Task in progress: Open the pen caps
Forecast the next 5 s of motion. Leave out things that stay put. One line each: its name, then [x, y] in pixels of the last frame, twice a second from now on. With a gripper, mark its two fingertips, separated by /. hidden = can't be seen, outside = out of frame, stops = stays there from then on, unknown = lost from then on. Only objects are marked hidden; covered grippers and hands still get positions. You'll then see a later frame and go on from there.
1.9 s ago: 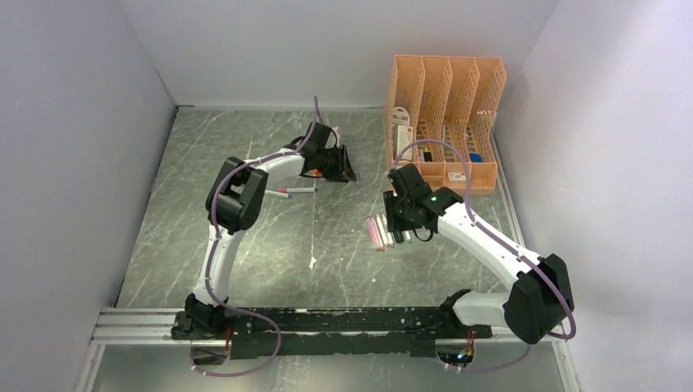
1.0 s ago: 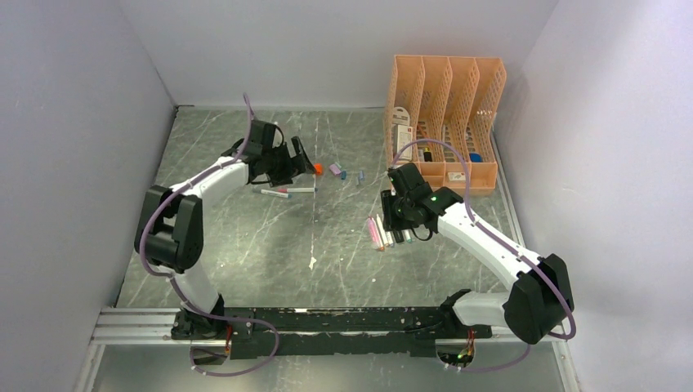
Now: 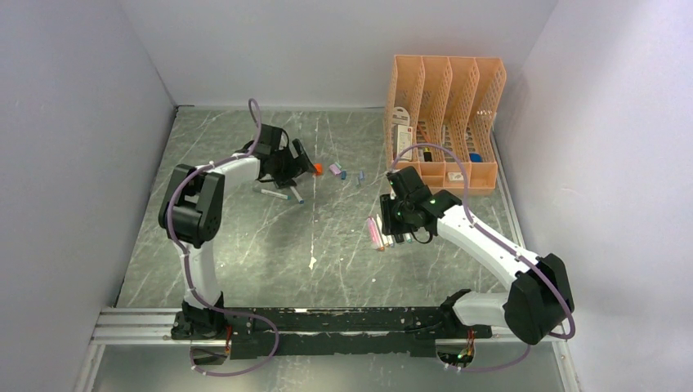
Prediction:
white pen with pink tip: [296, 193] [294, 192] [293, 192] [292, 190] [293, 194] [310, 198] [336, 198] [347, 205] [352, 212] stops
pink pen cap: [287, 182] [284, 182] [284, 182] [286, 179] [291, 181] [309, 182] [336, 178] [346, 184] [349, 193] [350, 196] [350, 199]
robot's left gripper: [297, 183]/[317, 171] [289, 178]/[311, 166] [274, 186]/[296, 173] [282, 181]/[288, 178] [288, 181]/[288, 181] [311, 179]/[311, 179] [338, 181]/[338, 181] [345, 185]/[345, 185] [342, 187]/[352, 182] [351, 186]/[354, 185] [350, 191]/[356, 189]
robot's right gripper: [384, 230]/[396, 229] [382, 230]/[393, 229] [381, 232]/[392, 231] [379, 232]/[390, 230] [376, 234]/[387, 232] [349, 222]/[365, 220] [333, 210]/[347, 210] [340, 204]/[342, 204] [343, 211]/[345, 211] stops

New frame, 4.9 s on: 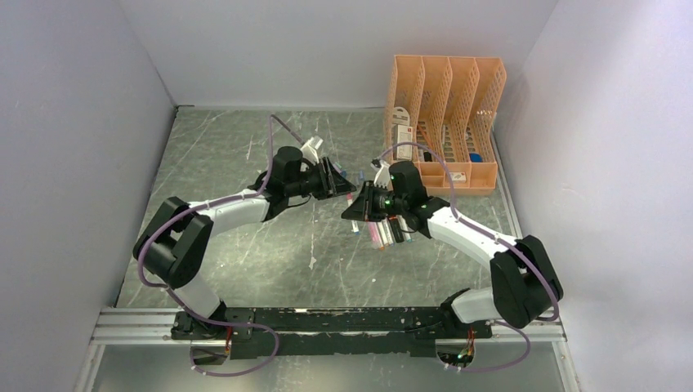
white pen with pink tip: [353, 215] [354, 217] [362, 219] [372, 222] [380, 225] [386, 230] stops
pink pen cap: [350, 198] [351, 200] [340, 187] [327, 170] [318, 164] [315, 169] [314, 170] [316, 173] [321, 180] stops
robot's left gripper: [349, 191]/[356, 188] [353, 192]/[355, 192] [358, 186]/[358, 186] [315, 128]/[315, 127] [317, 162]/[318, 162] [317, 164]/[317, 163] [316, 166]/[317, 166] [316, 169]/[317, 169] [310, 169]/[319, 166] [271, 170]/[286, 161] [259, 195]/[271, 186]
robot's right gripper: [344, 215]/[346, 215] [345, 216]/[347, 216] [349, 214]/[352, 214] [359, 232]/[362, 232] [380, 223]/[384, 223] [385, 226]/[391, 225] [384, 226]/[392, 225] [380, 218]/[390, 217] [378, 218]/[389, 217] [375, 219]/[386, 218] [371, 220]/[381, 219]

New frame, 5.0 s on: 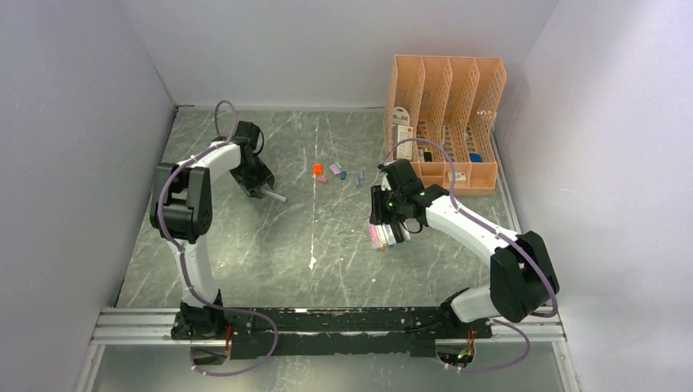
white pen with grey tip: [274, 195] [280, 200] [318, 199] [352, 200] [357, 208] [357, 211] [355, 214] [353, 216] [354, 221] [356, 222] [360, 223]
grey pen cap: [258, 188] [274, 189] [317, 185] [352, 181] [356, 187] [354, 188] [352, 192] [350, 196] [350, 201] [352, 201] [356, 201]
robot's left gripper: [259, 197]/[271, 188] [268, 192]/[269, 192] [327, 182]/[327, 182] [354, 185]/[354, 185] [350, 192]/[358, 189] [353, 186]/[361, 184] [356, 192]/[362, 190] [354, 192]/[361, 191] [354, 197]/[361, 195] [354, 195]/[362, 193] [348, 187]/[356, 186]
robot's right gripper: [371, 221]/[381, 220] [369, 222]/[379, 220] [347, 214]/[359, 213] [342, 206]/[354, 207] [351, 205]/[353, 206] [350, 210]/[352, 210] [349, 213]/[351, 214] [347, 218]/[349, 218] [347, 224]/[349, 224] [349, 223]/[351, 223] [354, 225]/[356, 225]

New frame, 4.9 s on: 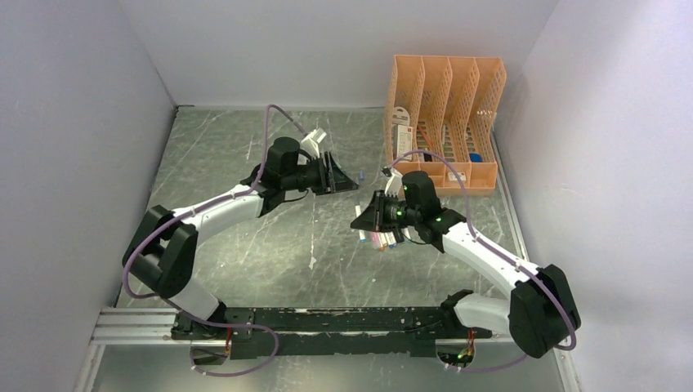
white pen with grey tip: [361, 223] [357, 222] [353, 221] [350, 220] [347, 218] [336, 213] [331, 212] [331, 209] [342, 220] [357, 230] [366, 233]
grey pen cap: [356, 201] [353, 201] [349, 201] [349, 201] [347, 200] [334, 192] [329, 192] [327, 181] [304, 155] [286, 146] [289, 159]
robot's left gripper: [349, 187]/[357, 185] [346, 191]/[354, 190] [348, 199]/[354, 198] [350, 202]/[351, 202] [348, 200]/[348, 200] [334, 192]/[338, 191] [330, 190]/[333, 189] [328, 187]/[328, 187] [287, 128]/[287, 128] [285, 148]/[285, 148] [285, 154]/[285, 154]
robot's right gripper: [353, 224]/[355, 224] [354, 229]/[356, 229] [345, 222]/[347, 222] [341, 220]/[344, 220] [338, 222]/[345, 221] [331, 216]/[333, 216] [326, 219]/[328, 219] [326, 218]/[328, 218] [341, 242]/[343, 242] [358, 239]/[361, 238] [366, 234]/[374, 232]

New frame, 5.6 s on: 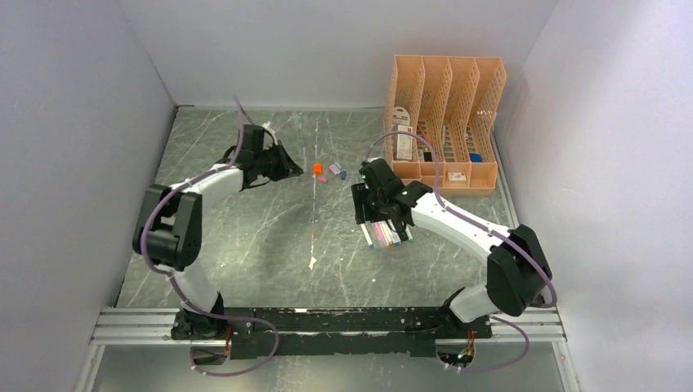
robot's left gripper: [301, 172]/[302, 172] [306, 170]/[307, 170] [305, 170]/[306, 170] [305, 173]/[307, 172] [307, 173]/[312, 172] [294, 169]/[318, 165] [250, 142]/[278, 138] [201, 134]/[235, 129] [211, 189]/[241, 185] [210, 194]/[239, 189] [206, 192]/[234, 187]
robot's right gripper: [358, 217]/[377, 214] [364, 226]/[387, 224] [370, 221]/[392, 219] [371, 218]/[393, 217] [373, 217]/[395, 216] [375, 214]/[401, 215] [398, 185]/[429, 191] [434, 188]/[463, 203] [445, 198]/[473, 213] [447, 191]/[475, 204] [440, 188]/[470, 198]

